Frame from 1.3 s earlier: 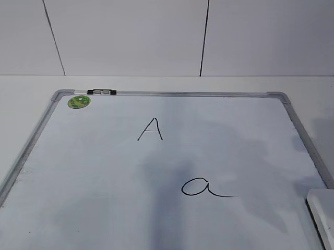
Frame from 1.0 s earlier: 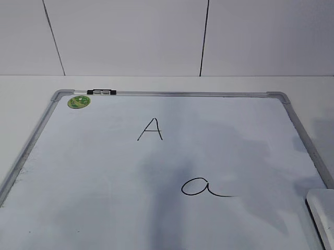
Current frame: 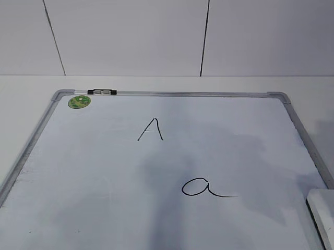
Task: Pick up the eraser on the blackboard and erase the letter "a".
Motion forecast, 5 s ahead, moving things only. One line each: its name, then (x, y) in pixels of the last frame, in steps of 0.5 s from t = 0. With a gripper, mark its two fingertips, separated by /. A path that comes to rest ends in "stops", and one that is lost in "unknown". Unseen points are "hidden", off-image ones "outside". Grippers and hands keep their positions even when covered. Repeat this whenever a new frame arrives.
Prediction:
right gripper: outside outside outside outside outside outside outside (330, 230)/(333, 228) (325, 232)/(333, 230) (321, 229)/(333, 227) (320, 231)/(333, 229)

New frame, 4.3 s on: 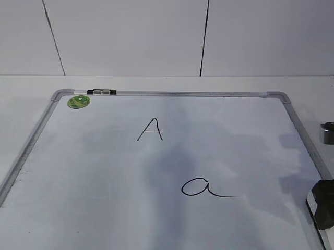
white eraser: (333, 221) (333, 221) (333, 221) (333, 221) (333, 221) (333, 221) (333, 221) (333, 221) (333, 219) (333, 209) (333, 206)
right gripper: (321, 229)/(333, 227) (321, 231)/(333, 229) (320, 233)/(333, 231) (319, 235)/(333, 233) (320, 238)/(333, 235) (320, 238)/(333, 235) (320, 238)/(333, 235) (320, 238)/(333, 235) (325, 234)/(333, 232) (332, 229)/(333, 227) (333, 227)/(333, 224)

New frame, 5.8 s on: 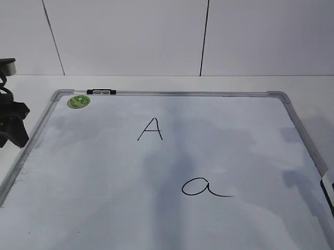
left gripper: (23, 147)/(2, 147) (23, 159)/(8, 159) (20, 163)/(9, 163) (18, 164)/(13, 165) (19, 164)/(13, 165) (21, 164)/(13, 165) (23, 164)/(13, 165) (20, 166)/(9, 167) (17, 167)/(6, 168) (18, 167)/(7, 167) (18, 167)/(10, 168)

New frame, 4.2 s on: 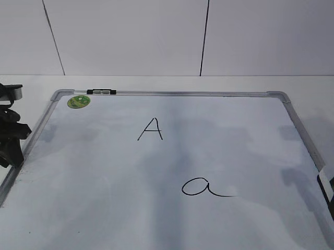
white eraser: (333, 201) (333, 201) (333, 201) (333, 198) (333, 185) (264, 188) (231, 194) (237, 189) (242, 183) (246, 179) (219, 195)
left gripper: (18, 167)/(6, 167) (18, 167)/(8, 168) (18, 167)/(11, 168) stops
right gripper: (333, 223)/(333, 221) (333, 223)/(333, 221) (333, 223)/(333, 220) (332, 218)/(333, 216) (319, 196)/(333, 192) (246, 192)/(283, 180) (212, 197)/(246, 181) (218, 192)/(252, 176) (223, 187)/(257, 170) (228, 183)/(261, 166) (203, 205)/(235, 182)

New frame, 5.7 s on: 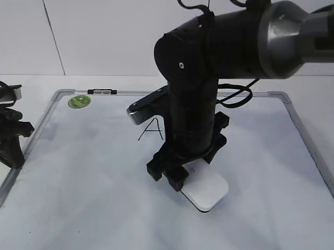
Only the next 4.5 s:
white eraser: (195, 179) (238, 171) (281, 162) (306, 155) (309, 152) (312, 152) (308, 151) (305, 150) (303, 152) (301, 156)
right gripper: (177, 191)/(208, 164) (220, 179)/(254, 160) (262, 167)/(299, 157) (287, 158)/(326, 153) (290, 155)/(330, 151) (292, 155)/(332, 151) (288, 153)/(328, 150) (285, 152)/(325, 149) (284, 153)/(323, 150) (283, 156)/(320, 153)

